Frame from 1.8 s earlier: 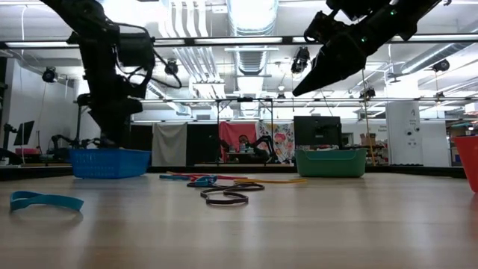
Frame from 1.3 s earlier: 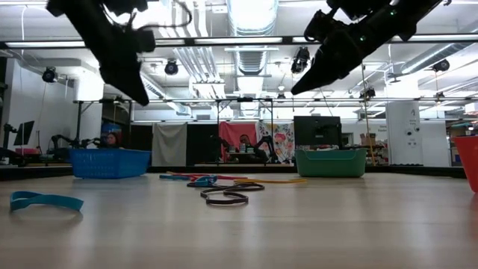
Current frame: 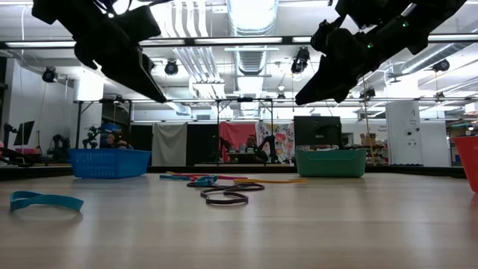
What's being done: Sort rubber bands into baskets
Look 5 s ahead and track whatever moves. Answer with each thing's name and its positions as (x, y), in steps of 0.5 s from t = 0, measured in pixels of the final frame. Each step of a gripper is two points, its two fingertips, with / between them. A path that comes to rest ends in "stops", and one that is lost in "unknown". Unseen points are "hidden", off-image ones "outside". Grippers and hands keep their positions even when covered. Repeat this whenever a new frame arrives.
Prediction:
robot's left gripper: (163, 101)/(161, 100) (166, 117)/(162, 117) (171, 124)/(167, 126) (168, 127)/(165, 129) (172, 124)/(171, 126) (176, 129)/(174, 130) (172, 156)/(168, 160) (167, 171)/(163, 177) (168, 176)/(163, 181) (163, 180)/(163, 181) (162, 178)/(162, 178)
robot's right gripper: (296, 99)/(297, 101) (297, 99)/(297, 100) (277, 63)/(278, 65) (290, 89)/(291, 91) (302, 100)/(302, 103) (295, 89)/(295, 91) (295, 90)/(295, 92) (295, 91)/(295, 93) (297, 94)/(297, 96) stops

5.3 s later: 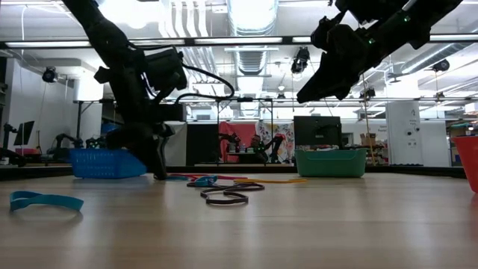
thin blue rubber band: (171, 178) (170, 178) (170, 178) (170, 178) (170, 178) (170, 178) (169, 178) (162, 175) (151, 150) (131, 93) (10, 13)
robot's left gripper: (163, 177)/(163, 177) (155, 167)/(155, 167) (165, 134)/(165, 134) (171, 157)/(168, 159) (169, 175)/(164, 180) (169, 178)/(164, 181) (163, 181)/(162, 181) (150, 181)/(150, 181) (153, 143)/(153, 143) (133, 87)/(133, 87) outside

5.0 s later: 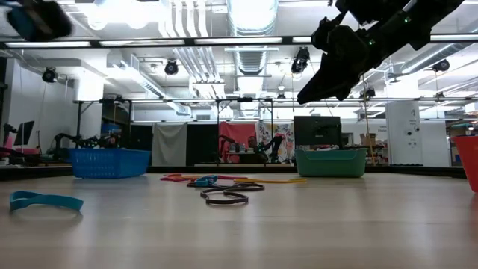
robot's left gripper: outside outside outside outside outside (80, 24)/(67, 16) (122, 45)/(112, 42) (159, 51)/(155, 49) (158, 61)/(155, 60) (158, 41)/(154, 38) (154, 47)/(150, 45)
robot's right gripper: (299, 98)/(299, 100) (299, 98)/(299, 100) (300, 100)/(300, 102) (304, 107)/(304, 109) (301, 103)/(301, 105) (296, 96)/(296, 98) (296, 96)/(296, 98) (290, 88)/(291, 90) (280, 68)/(282, 71) (281, 70)/(283, 72) (268, 77)/(270, 79)

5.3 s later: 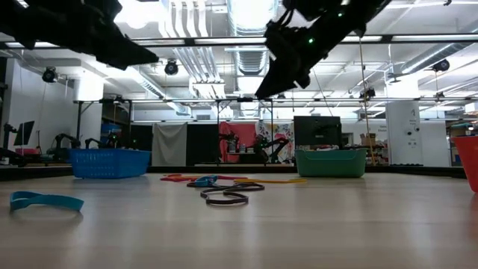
yellow rubber band: (270, 181) (270, 181) (270, 181) (270, 181) (270, 181) (269, 179) (262, 167) (251, 148) (223, 97) (213, 83) (214, 83)
robot's left gripper: (156, 59)/(155, 58) (161, 70)/(160, 69) (164, 66)/(163, 64) (170, 63)/(169, 61) (176, 64)/(175, 63) (177, 68)/(178, 67) (180, 60)/(180, 58) (182, 50)/(181, 44) (184, 56)/(180, 48) (200, 73)/(197, 68) (214, 86)/(211, 83)
robot's right gripper: (257, 96)/(259, 97) (259, 140)/(260, 140) (277, 160)/(276, 159) (278, 180)/(276, 178) (281, 201)/(281, 199) (272, 177)/(272, 177) (260, 143)/(260, 143) (252, 135)/(252, 135) (225, 84)/(225, 83) (218, 68)/(218, 68) (218, 67)/(218, 67)

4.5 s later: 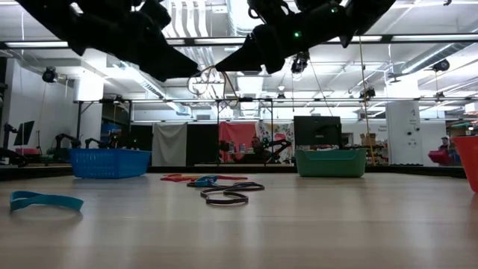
yellow rubber band: (213, 83) (214, 83) (203, 96) (191, 109) (164, 120) (127, 130) (115, 137) (113, 144) hidden hidden hidden
robot's left gripper: (200, 73)/(197, 68) (214, 86)/(211, 83) (209, 76)/(209, 76) (203, 86)/(203, 86) (138, 107)/(138, 107) (119, 116)/(119, 116) (114, 131)/(114, 131) (112, 132)/(115, 133) (146, 117)/(149, 117) (161, 95)/(159, 94) (155, 87)/(150, 85)
robot's right gripper: (218, 68)/(218, 68) (218, 67)/(218, 67) (219, 69)/(219, 69) (219, 71)/(222, 72) (220, 75)/(225, 76) (221, 77)/(225, 78) (223, 83)/(228, 83) (223, 83)/(228, 84) (229, 94)/(233, 94) (236, 106)/(240, 106) (256, 128)/(257, 130)

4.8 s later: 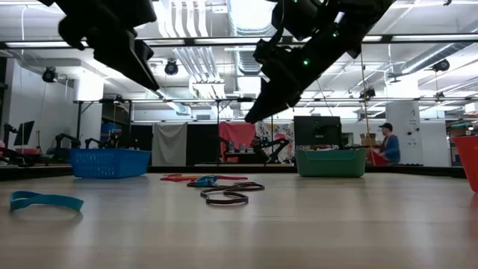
black rubber band: (213, 188) (213, 188) (213, 188) (213, 188) (213, 188) (213, 188) (217, 188) (238, 182) (246, 180) stops
wide blue rubber band: (204, 182) (204, 182) (204, 182) (204, 182) (204, 182) (204, 182) (204, 182) (220, 181) (227, 181) stops
robot's left gripper: (156, 88)/(151, 86) (153, 91)/(148, 90) (156, 91)/(152, 90) (157, 91)/(153, 90) (161, 87)/(157, 87) (167, 82)/(163, 82) stops
robot's right gripper: (247, 120)/(250, 120) (253, 134)/(250, 136) (250, 168)/(246, 169) (253, 174)/(248, 172) (258, 180)/(254, 178) (249, 191)/(244, 188) (247, 190)/(247, 190) (282, 173)/(282, 173) (255, 166)/(253, 165) (258, 203)/(255, 199) (255, 213)/(255, 213)

